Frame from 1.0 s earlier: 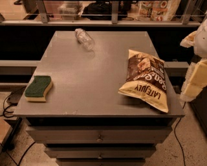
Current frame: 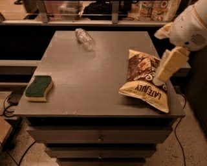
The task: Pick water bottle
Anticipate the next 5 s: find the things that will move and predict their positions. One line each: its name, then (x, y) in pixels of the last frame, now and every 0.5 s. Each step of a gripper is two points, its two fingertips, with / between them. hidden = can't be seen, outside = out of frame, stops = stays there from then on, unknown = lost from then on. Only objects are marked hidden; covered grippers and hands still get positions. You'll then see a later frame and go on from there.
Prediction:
robot gripper: (157, 83)/(156, 35) (143, 77)/(145, 33) (129, 71)/(134, 31) (112, 62)/(124, 27) (94, 53)/(114, 23) (82, 46)/(106, 21) (79, 44)/(102, 23) (80, 43)/(102, 24) (80, 41)/(102, 24) (78, 41)/(99, 26) (74, 40)/(96, 26)

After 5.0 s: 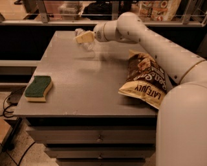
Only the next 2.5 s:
clear plastic water bottle: (85, 40) (85, 40) (85, 40) (82, 39) (81, 35) (79, 31)
robot gripper: (74, 40)/(96, 26) (73, 44)/(94, 30) (72, 45)/(92, 32) (76, 44)/(86, 36) (76, 40)/(85, 33) (76, 37)/(85, 30)

